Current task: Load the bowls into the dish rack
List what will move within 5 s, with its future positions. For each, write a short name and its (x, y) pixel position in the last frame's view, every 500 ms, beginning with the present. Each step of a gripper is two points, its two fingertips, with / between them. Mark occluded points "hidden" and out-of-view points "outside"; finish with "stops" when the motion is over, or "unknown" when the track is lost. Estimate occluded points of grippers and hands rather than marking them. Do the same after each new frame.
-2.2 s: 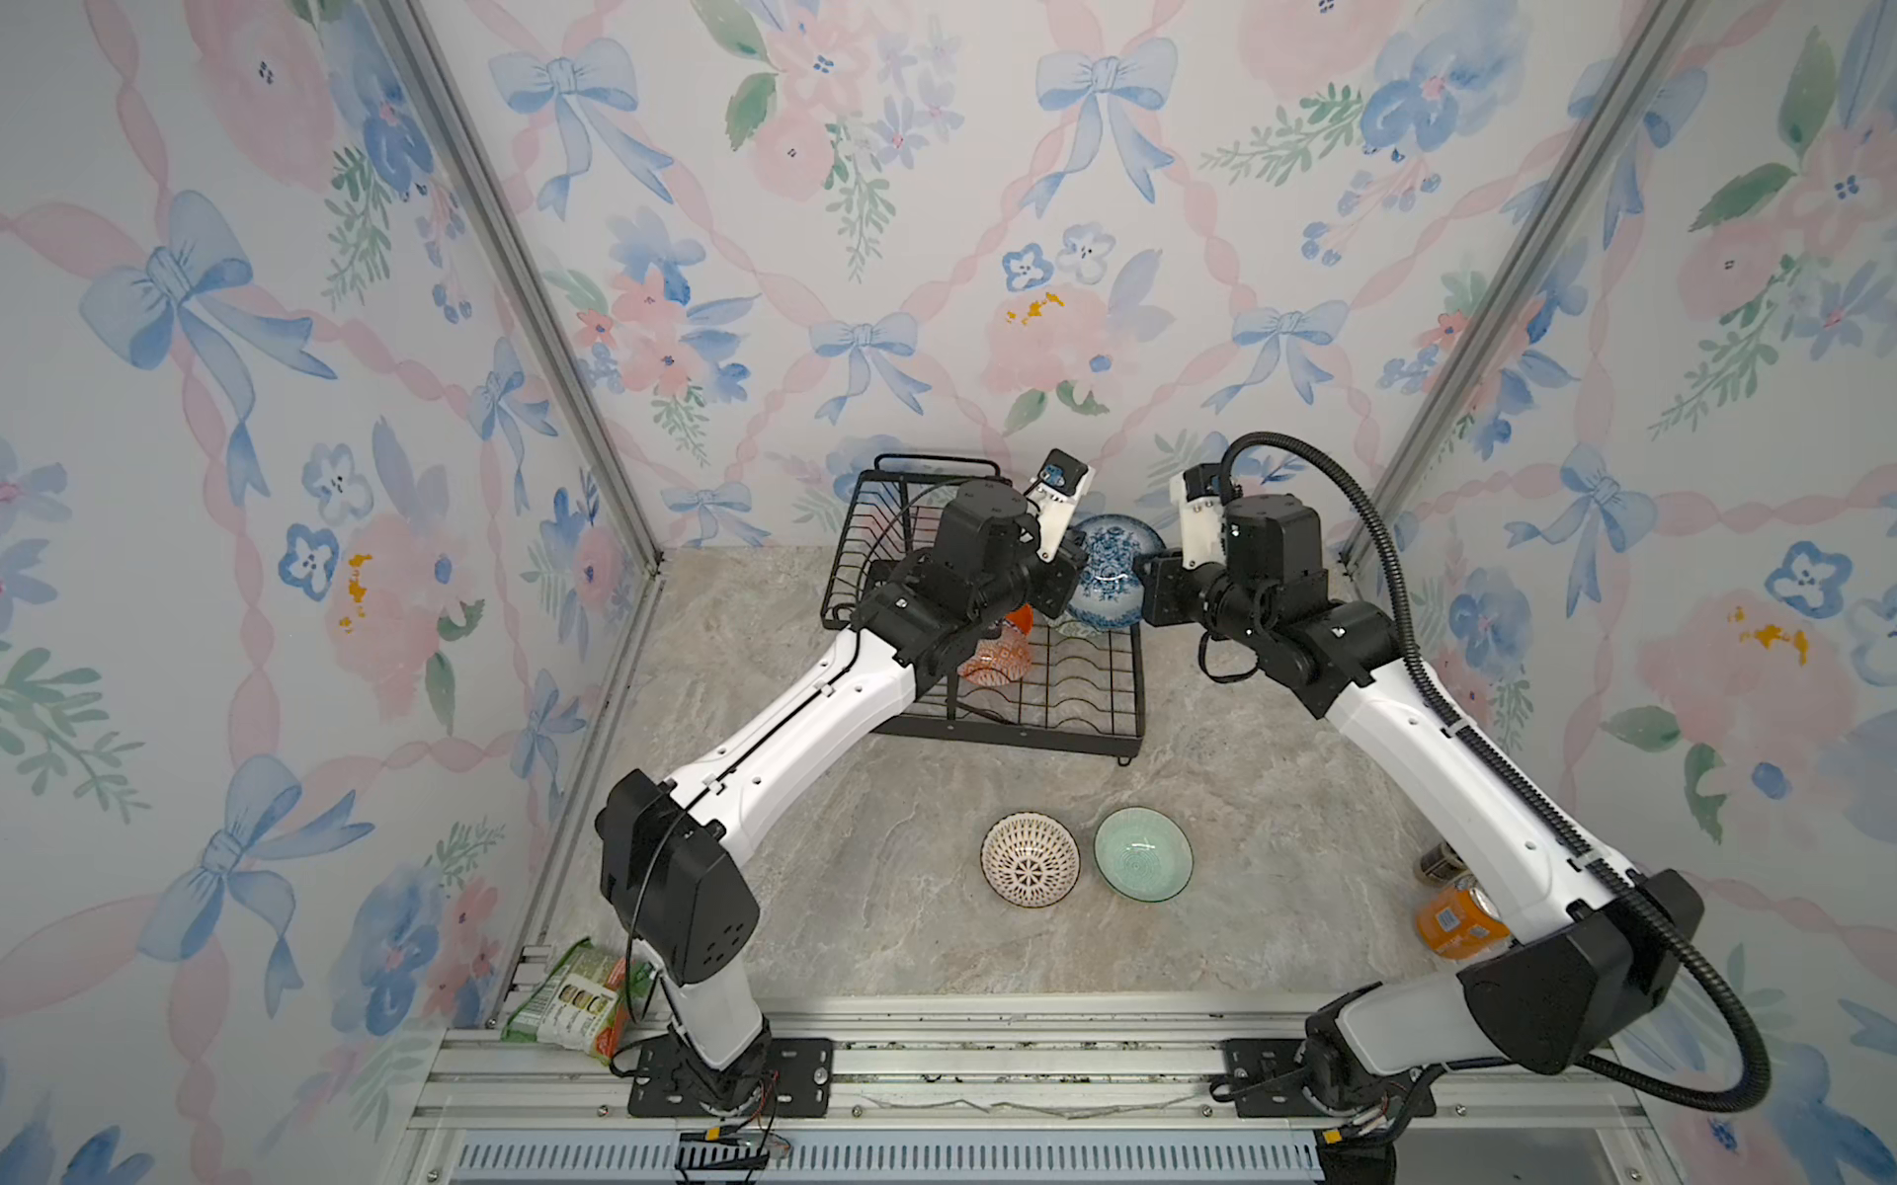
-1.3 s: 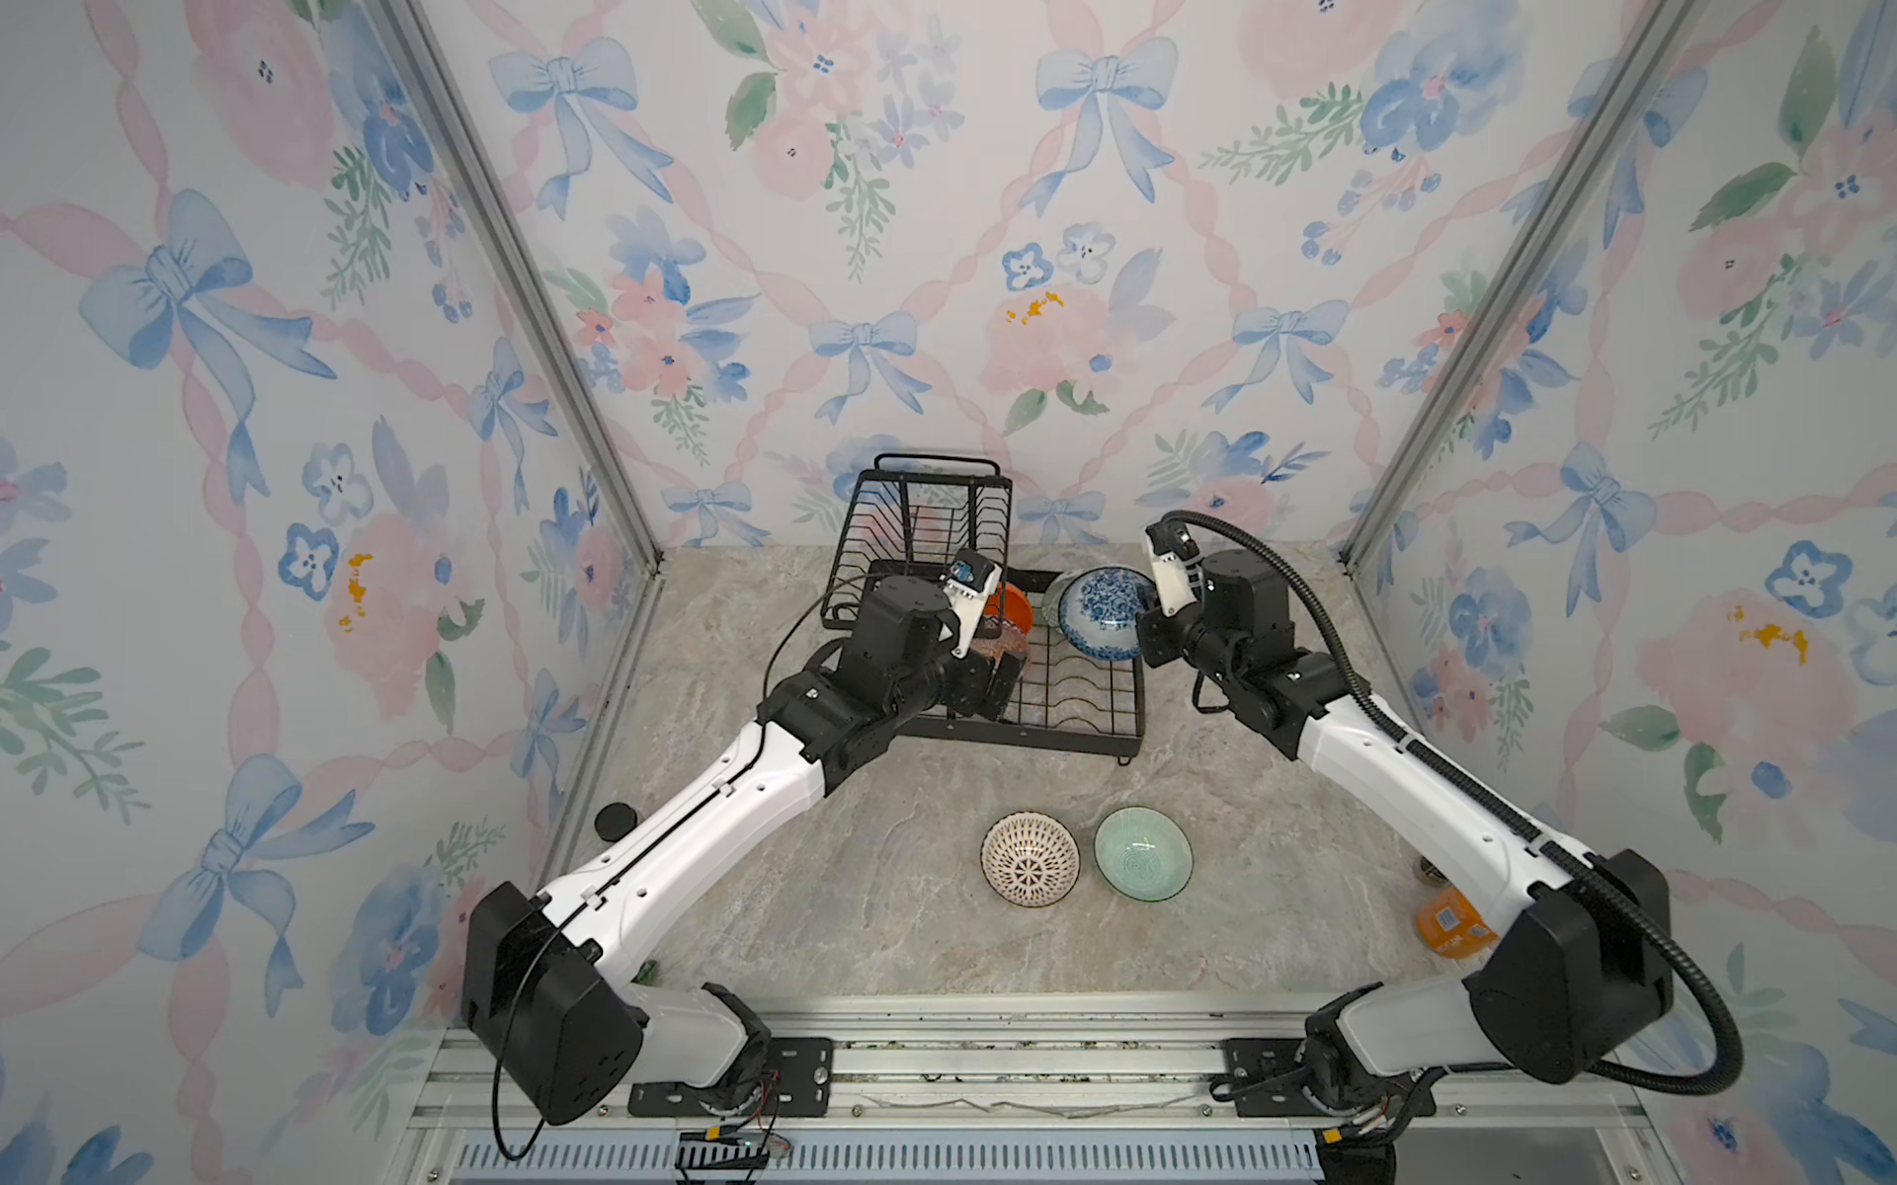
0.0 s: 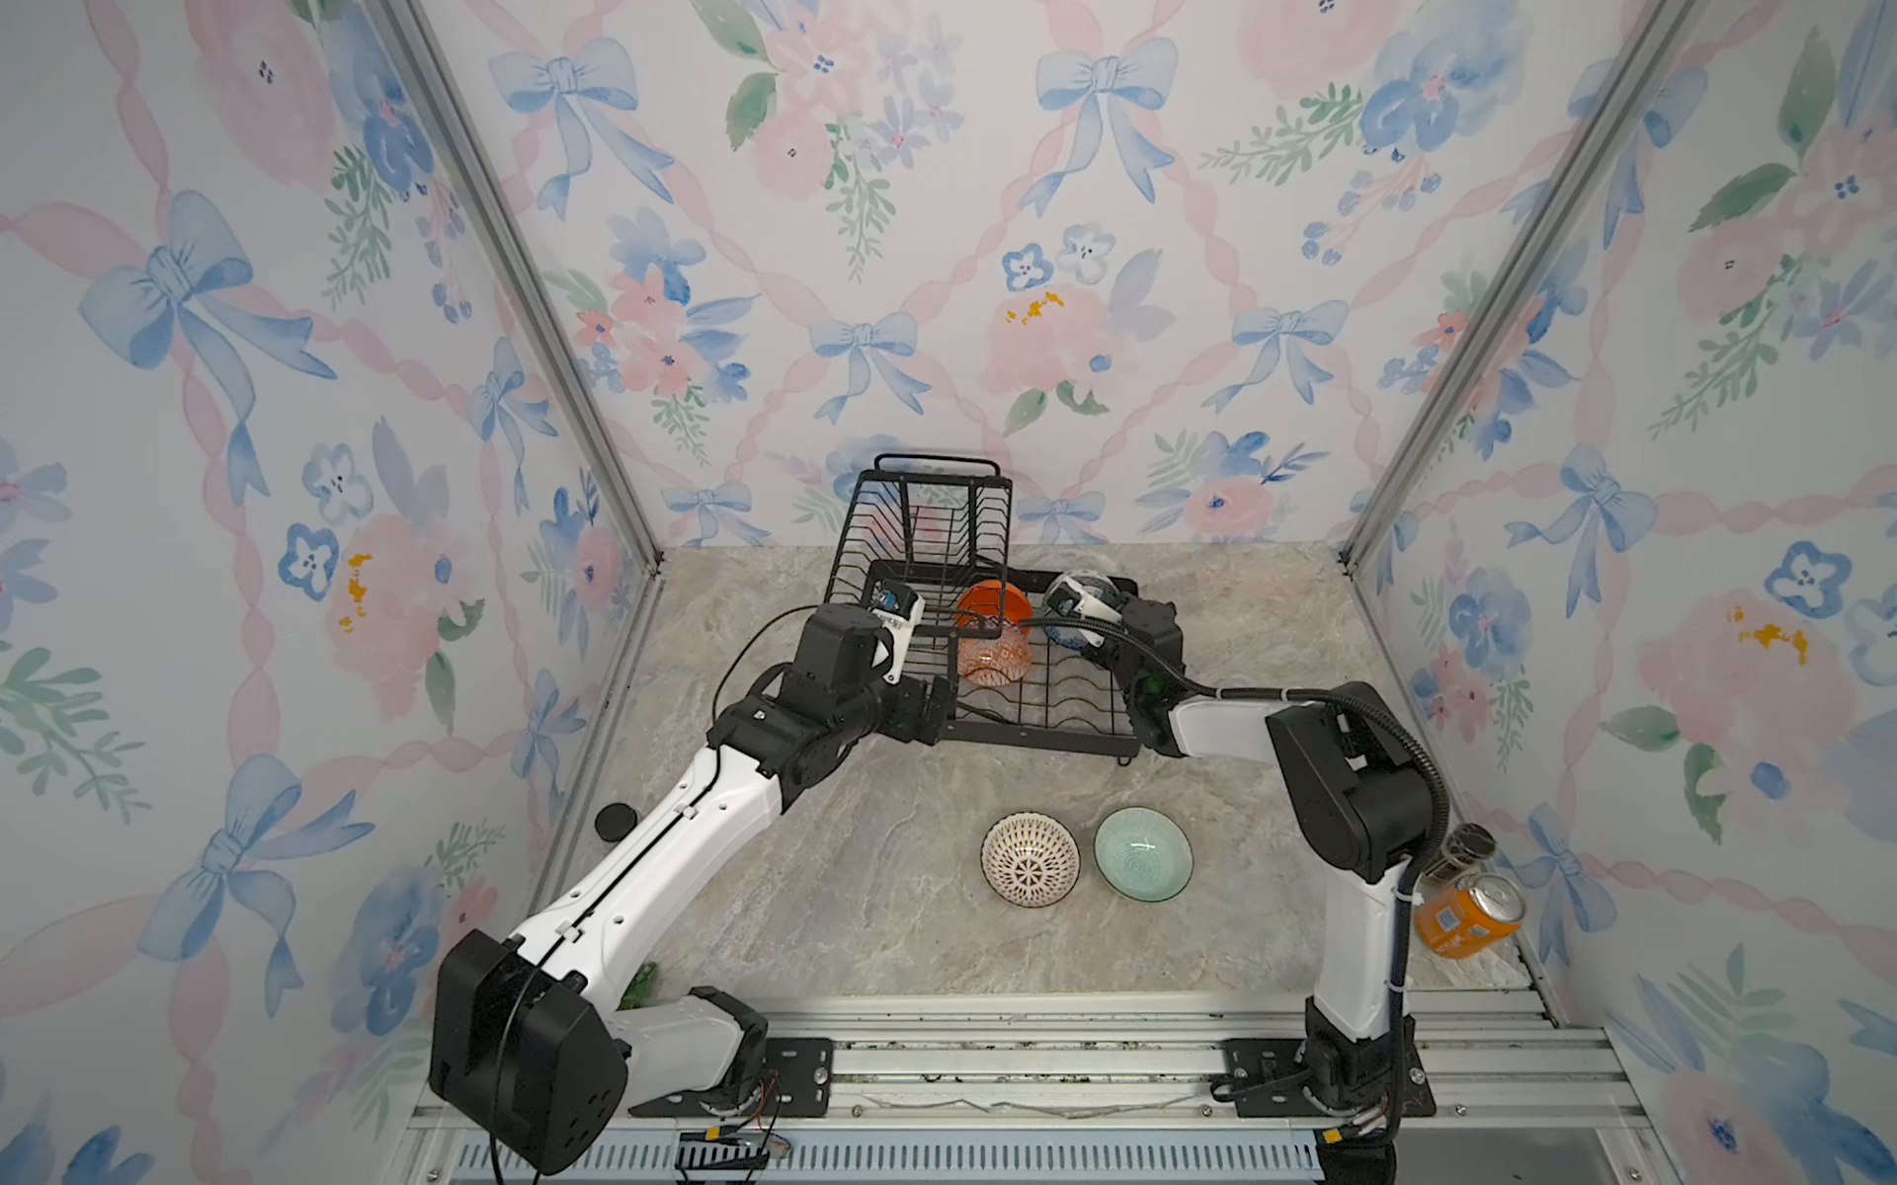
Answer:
left gripper: (952, 720)/(948, 690) (952, 720)/(948, 690) (952, 720)/(948, 690) (952, 720)/(948, 690) (952, 720)/(948, 690) (952, 720)/(948, 690) (952, 723)/(952, 690) (945, 732)/(945, 696) (946, 743)/(951, 707) (954, 788)/(963, 748) (974, 860)/(986, 816)
right gripper: (1097, 646)/(1106, 658) (1094, 652)/(1103, 664) (1091, 654)/(1100, 666) (1091, 655)/(1100, 667) (1090, 652)/(1101, 669) (1088, 649)/(1103, 672) (1082, 649)/(1103, 675) (1067, 655)/(1094, 678) (1080, 656)/(1105, 684) (1109, 659)/(1129, 694) (1113, 686)/(1135, 728)

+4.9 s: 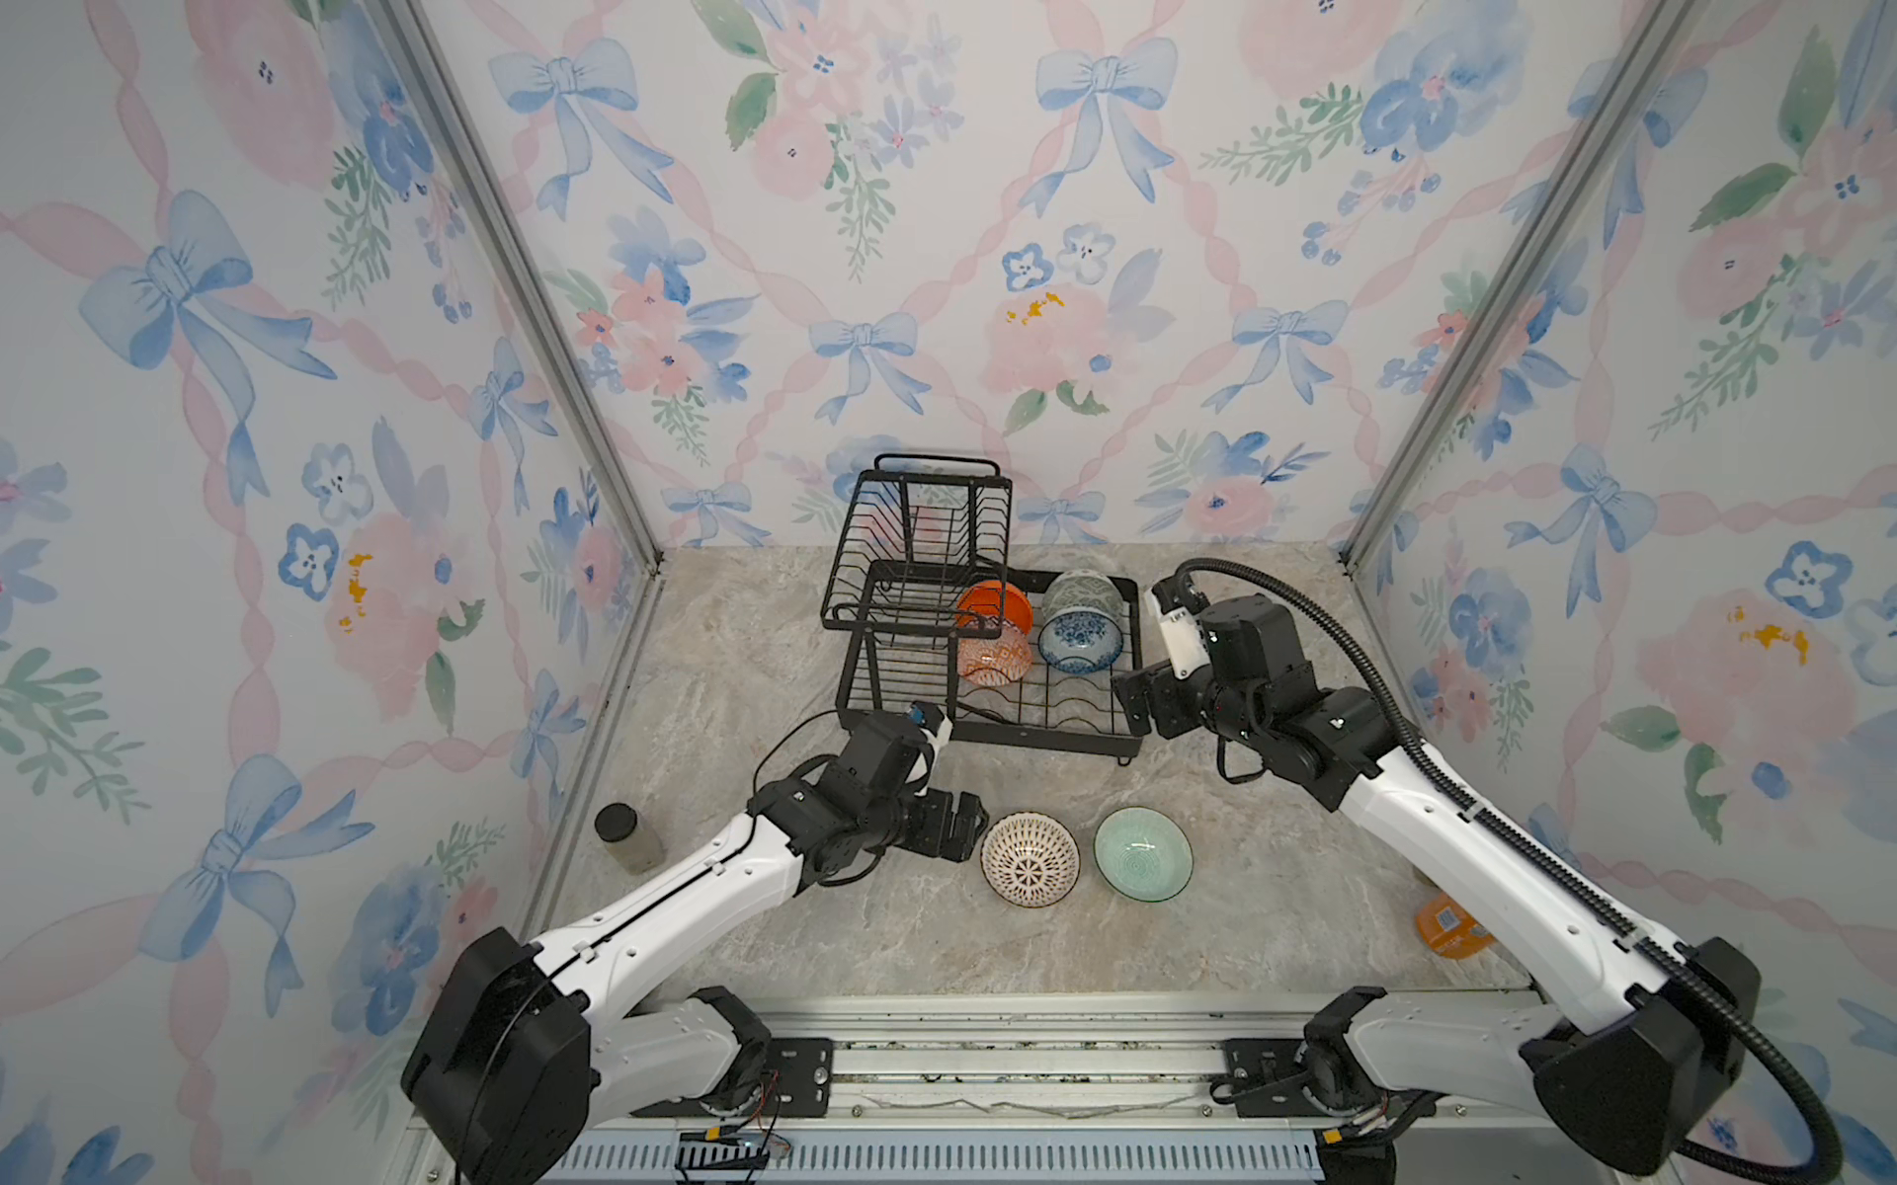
white bowl with brown lattice pattern: (1029, 859) (1030, 859) (1031, 859) (1032, 860) (1037, 863) (1039, 808) (1048, 747) (1051, 719) (1055, 709) stops
left gripper: (969, 850)/(981, 806) (990, 881)/(1000, 840) (1001, 881)/(1008, 852) (996, 873)/(1008, 859) (996, 869)/(1010, 857) (996, 820)/(1008, 808) (1004, 763)/(1016, 751) (1011, 736)/(1023, 725) stops
right gripper: (1118, 681)/(1138, 723) (1096, 707)/(1121, 750) (1085, 730)/(1109, 775) (1101, 736)/(1125, 783) (1109, 741)/(1133, 788) (1112, 731)/(1130, 779) (1101, 712)/(1114, 757) (1083, 699)/(1106, 748) (1080, 694)/(1104, 739) (1087, 695)/(1107, 731) (1096, 696)/(1112, 722)

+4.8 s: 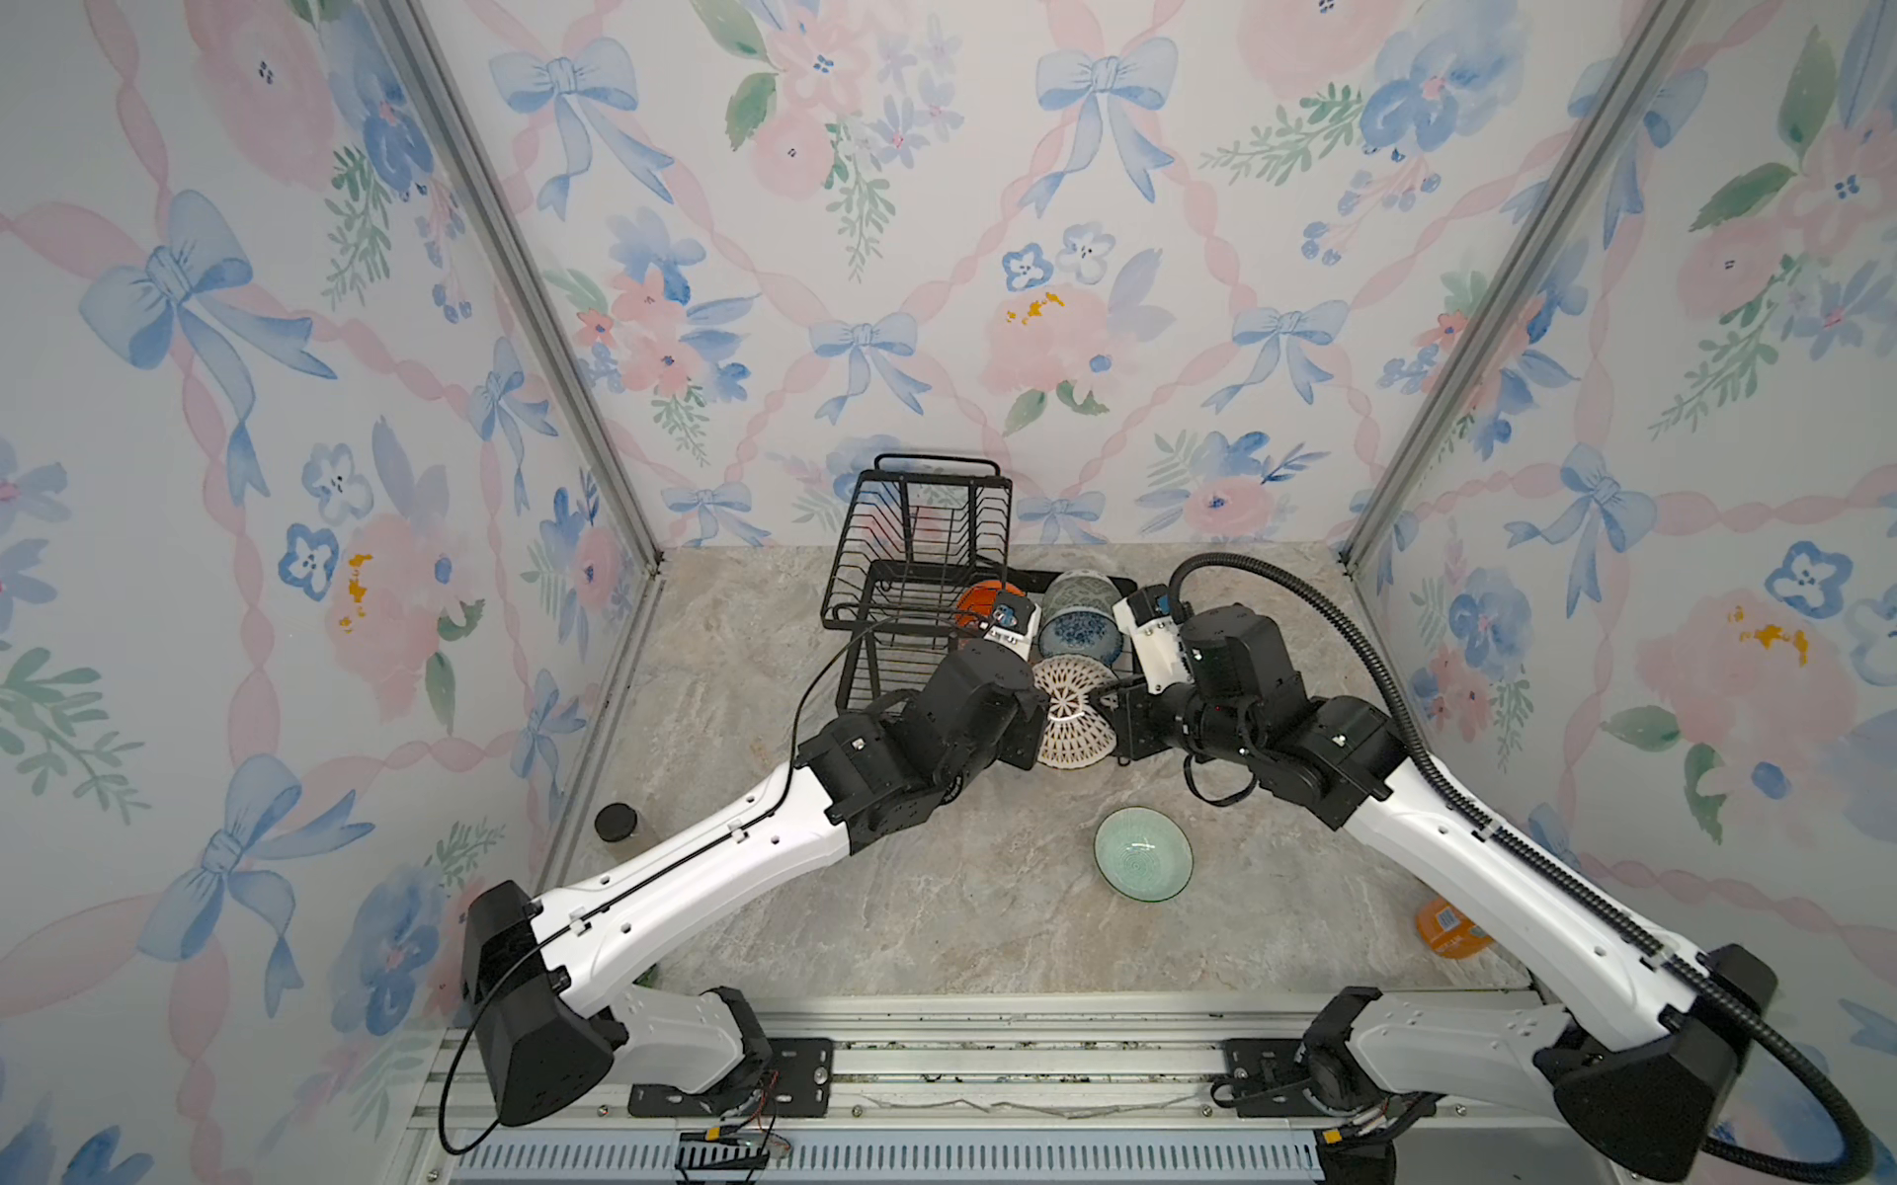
white bowl with brown lattice pattern: (1064, 711) (1075, 700) (1055, 711) (1023, 702) (1010, 696) (996, 691) (988, 690) stops
left gripper: (1031, 729)/(1043, 717) (1010, 758)/(1020, 723) (981, 767)/(990, 726) (969, 758)/(978, 717) (959, 756)/(965, 715) (948, 755)/(954, 714) stops
right gripper: (1091, 696)/(1109, 726) (1104, 696)/(1117, 717) (1085, 723)/(1097, 735) (1052, 717)/(1061, 729) (1037, 711)/(1046, 722) (1020, 706)/(1029, 718) (1012, 705)/(1021, 717) stops

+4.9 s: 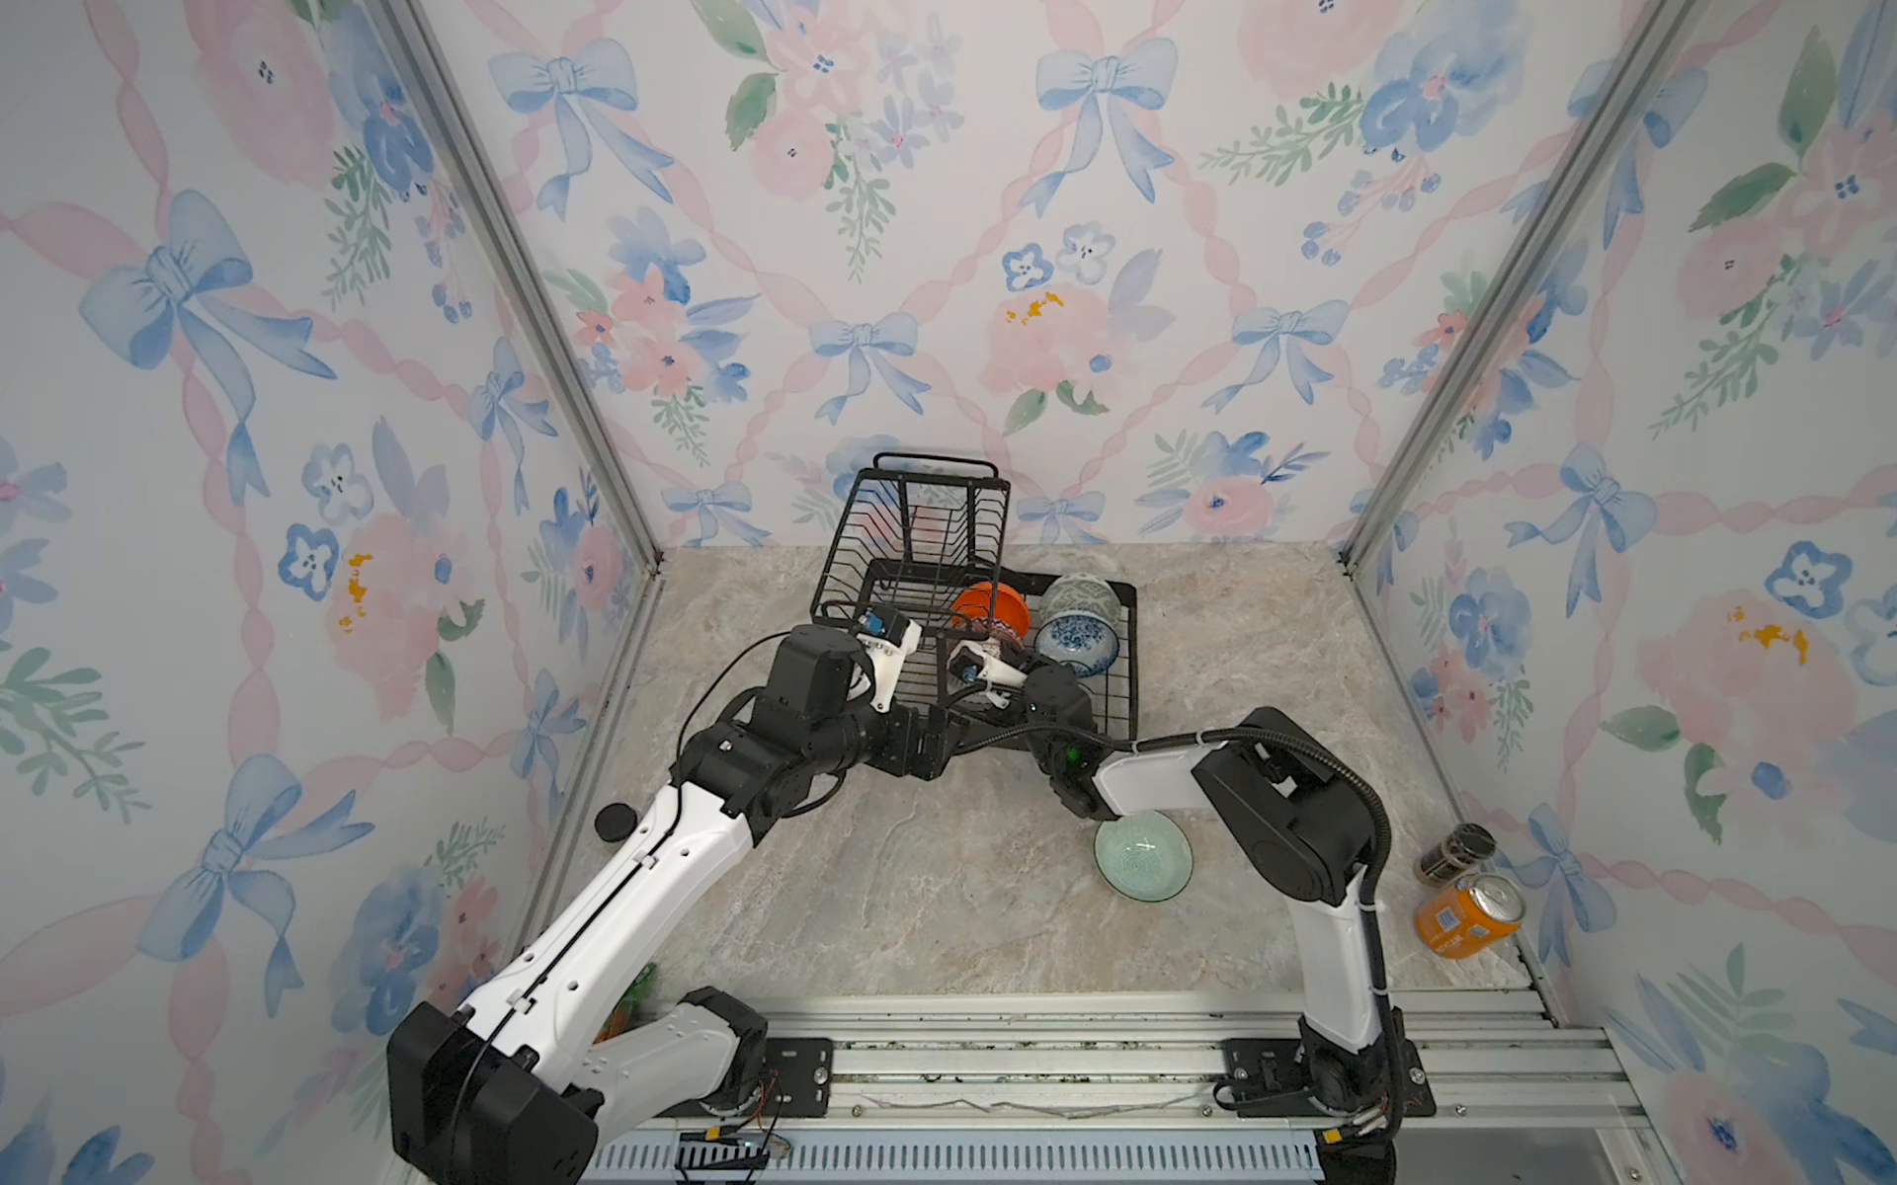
left gripper: (943, 764)/(952, 723) (943, 770)/(952, 729) (943, 773)/(952, 732) (945, 783)/(956, 741) (950, 803)/(965, 760) (992, 849)/(1010, 802) (1075, 885)/(1093, 837) (1125, 881)/(1143, 841) (1130, 879)/(1147, 848) stops
right gripper: (1002, 705)/(1011, 717) (993, 699)/(1008, 723) (987, 696)/(1008, 726) (1007, 697)/(1031, 728) (1052, 696)/(1076, 734) (1114, 723)/(1138, 773) (1169, 771)/(1189, 821) (1171, 786)/(1191, 831) stops

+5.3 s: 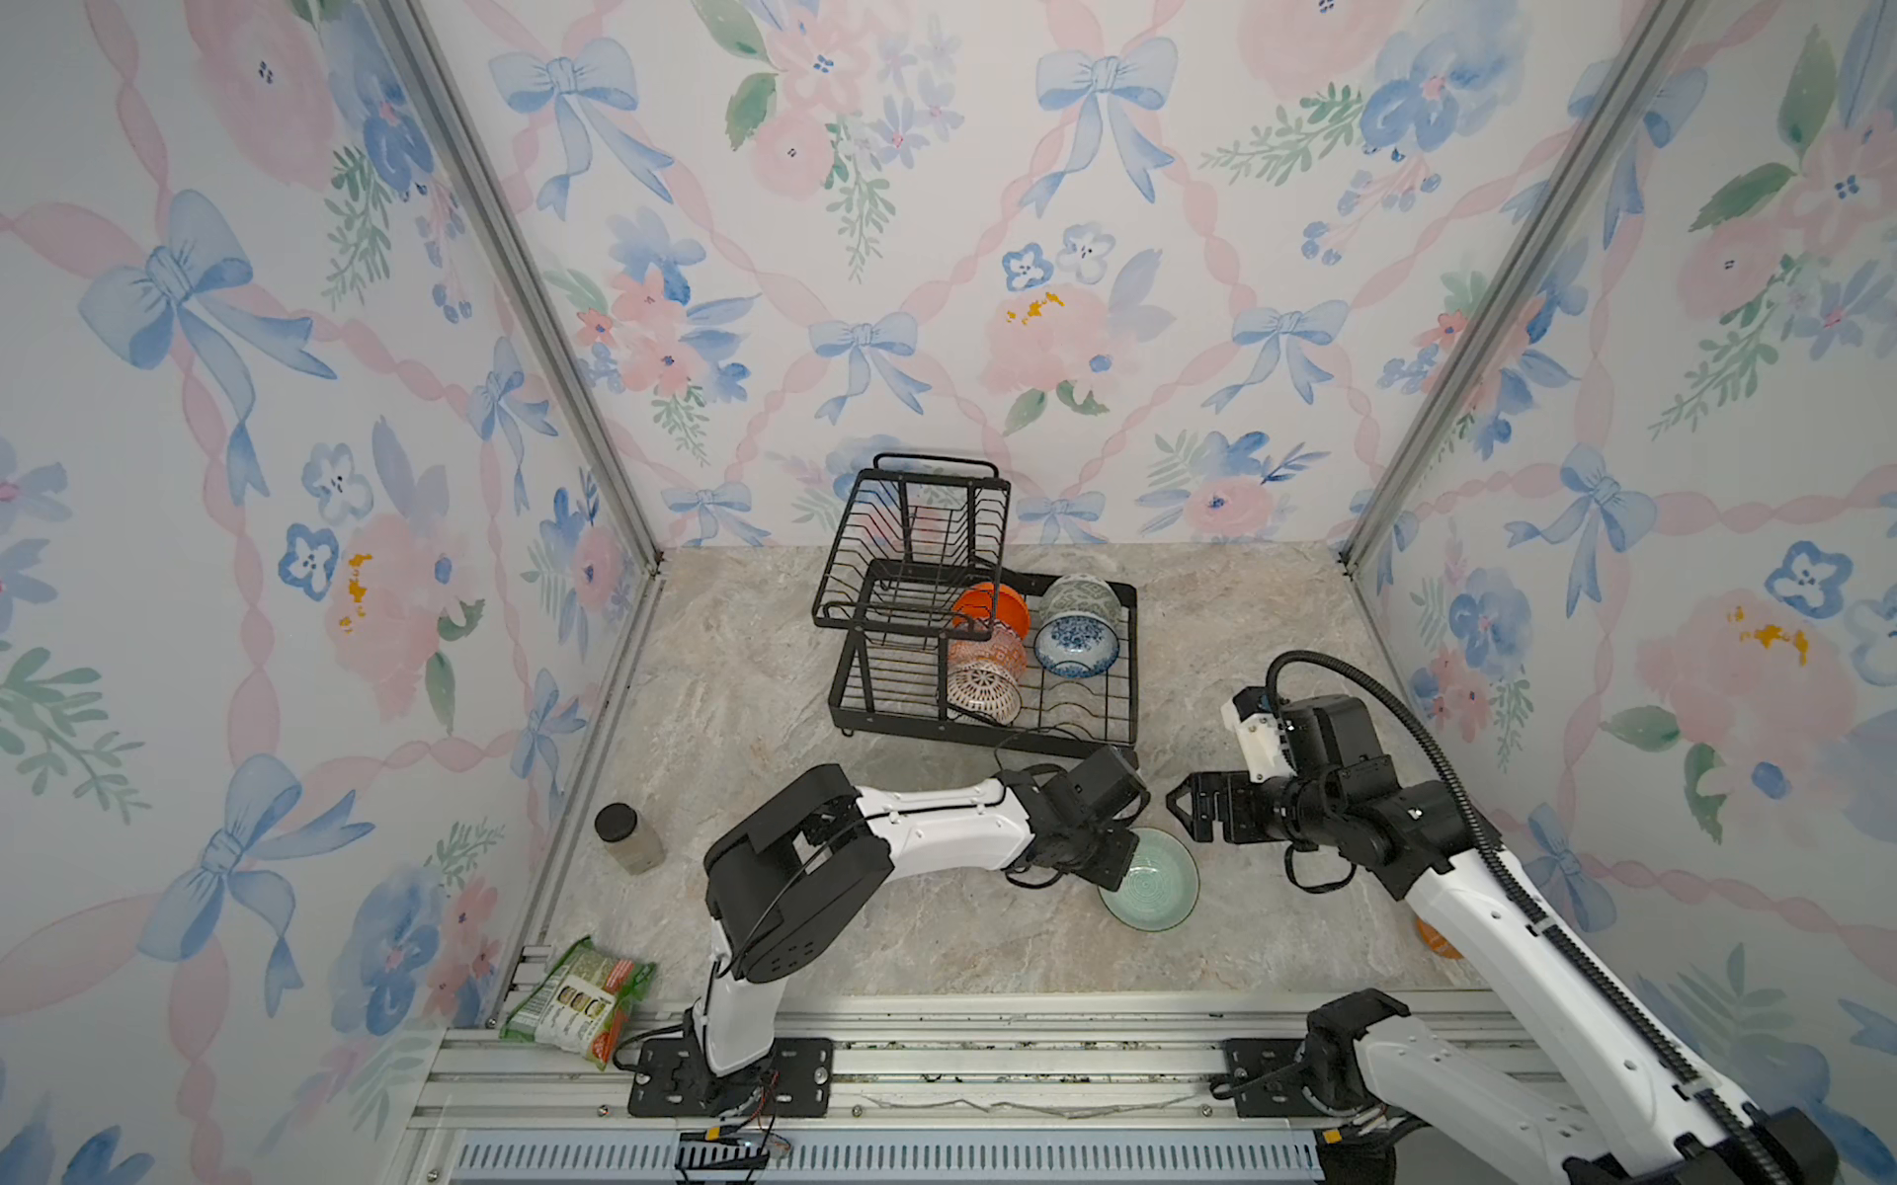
mint green bowl: (1147, 877) (1141, 844) (1126, 821) (1109, 770) (1114, 738) (1117, 741) (1112, 743) (1111, 708) (1090, 679) (1081, 672) (1076, 687)
left gripper: (1114, 877)/(1129, 859) (1106, 847)/(1120, 829) (1094, 824)/(1106, 806) (1070, 782)/(1082, 764) (1073, 758)/(1085, 744) (1079, 763)/(1091, 746) (1079, 786)/(1098, 742) (1015, 800)/(1029, 750) (988, 805)/(1000, 755) (976, 796)/(988, 749) (968, 793)/(980, 746)
right gripper: (1168, 791)/(1189, 835) (1171, 788)/(1192, 835) (1159, 773)/(1186, 824) (1132, 752)/(1162, 803) (1111, 744)/(1138, 791) (1127, 732)/(1144, 764) (1129, 734)/(1144, 757) (1134, 699)/(1147, 720) (1112, 686)/(1122, 703) (1097, 683)/(1106, 697) (1085, 704)/(1097, 716)

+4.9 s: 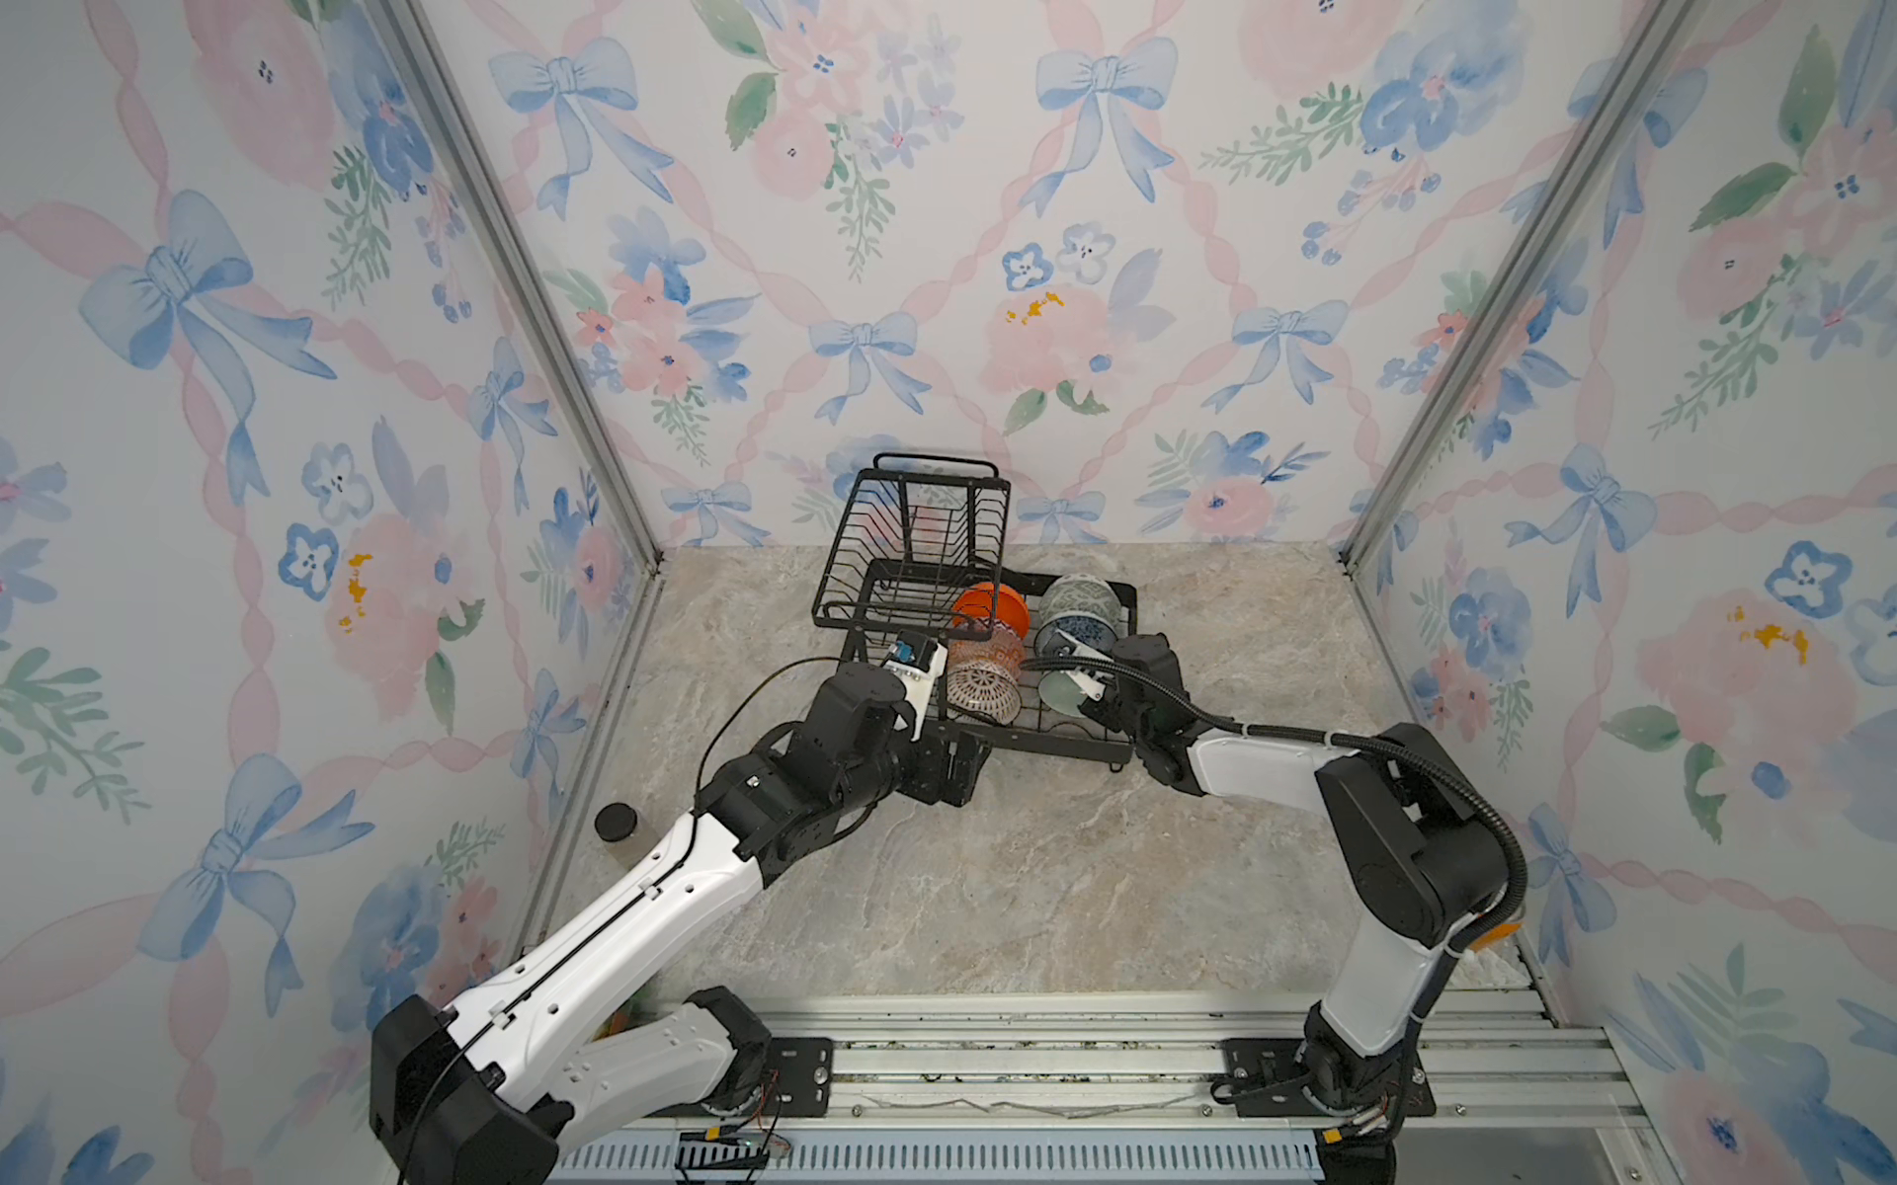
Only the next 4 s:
left gripper: (969, 794)/(981, 747) (962, 791)/(974, 744) (956, 796)/(968, 748) (950, 797)/(961, 750) (946, 797)/(958, 750) (937, 794)/(948, 747) (880, 747)/(833, 741) (768, 732)/(679, 755) (794, 732)/(714, 744)
right gripper: (1085, 702)/(1097, 714) (1085, 712)/(1097, 724) (1085, 716)/(1097, 728) (1080, 712)/(1099, 731) (1066, 706)/(1092, 734) (1067, 690)/(1091, 723) (1144, 670)/(1183, 729) (1236, 732)/(1337, 741) (1242, 708)/(1334, 723)

